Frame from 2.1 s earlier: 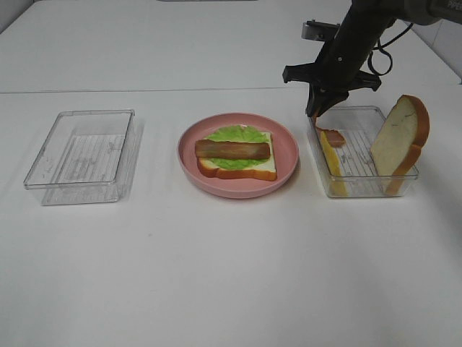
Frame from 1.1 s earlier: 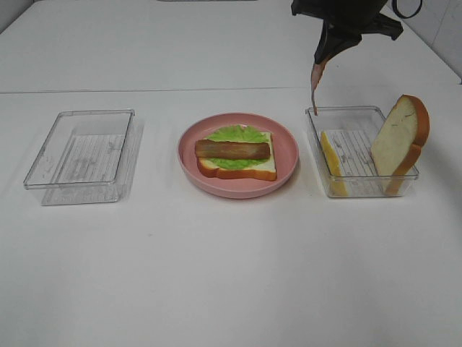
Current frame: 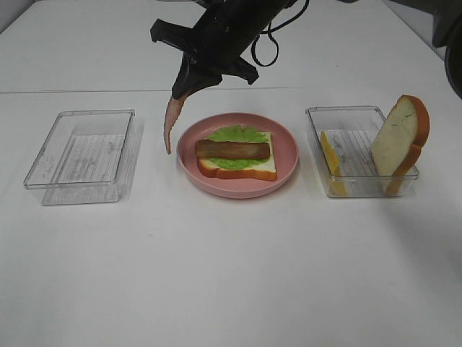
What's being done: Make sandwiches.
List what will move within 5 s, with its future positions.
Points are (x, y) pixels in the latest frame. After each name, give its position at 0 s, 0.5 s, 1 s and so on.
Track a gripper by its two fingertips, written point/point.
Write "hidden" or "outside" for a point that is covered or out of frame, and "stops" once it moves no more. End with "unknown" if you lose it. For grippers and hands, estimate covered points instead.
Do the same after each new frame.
bacon strip: (172, 119) (191, 126) (209, 134) (219, 135) (228, 139) (235, 143) stops
black robot gripper: (174, 98)/(179, 99) (192, 106)/(196, 107) (219, 114)/(224, 114) (229, 116)/(240, 114) (224, 117)/(255, 111) (221, 115)/(271, 106) (227, 101)/(288, 91) (278, 110)/(344, 103) (296, 153)/(358, 145) (303, 171)/(357, 162) (312, 168)/(347, 162)

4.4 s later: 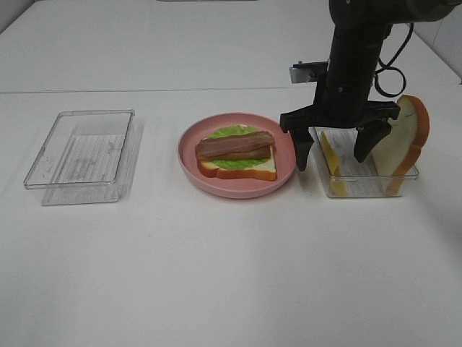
yellow cheese slice: (333, 163) (333, 163) (333, 163) (331, 157) (329, 151) (317, 139) (265, 109) (222, 109) (207, 123) (217, 136) (227, 140)
black robot gripper: (302, 171)/(359, 162) (310, 168)/(349, 162) (318, 166)/(339, 161) (320, 158)/(336, 154) (321, 150)/(333, 146) (314, 136)/(322, 133) (268, 106)/(277, 102) (223, 105)/(230, 102) (209, 119)/(215, 118) (225, 136)/(232, 134) (241, 142)/(248, 139)

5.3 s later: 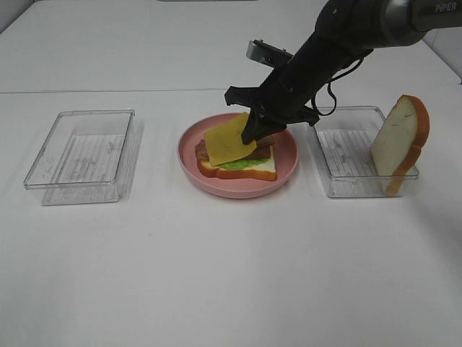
white bread slice: (399, 143) (399, 143) (399, 143) (399, 143) (399, 143) (399, 143) (399, 143) (399, 143) (399, 143) (395, 141) (356, 82)
black robot gripper: (245, 143)/(251, 140) (257, 115)/(294, 112) (277, 84)/(341, 80) (334, 52)/(407, 47) (388, 47)/(461, 46) (385, 90)/(457, 90) (382, 132)/(452, 134) (392, 140)/(437, 137) (401, 139)/(423, 132) (397, 135)/(419, 129) (361, 73)/(385, 74)

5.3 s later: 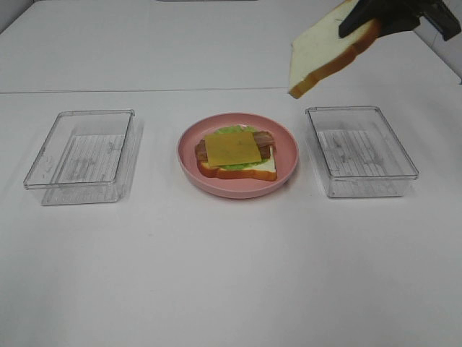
white bread slice: (332, 47) (291, 76) (251, 105) (219, 129) (223, 137) (232, 145) stops
black robot gripper: (340, 36)/(365, 40) (299, 67)/(321, 72) (257, 98)/(277, 103) (225, 124)/(243, 129) (229, 129)/(252, 136) (249, 124)/(295, 141) (308, 118)/(364, 128) (367, 111)/(433, 116) outside outside outside

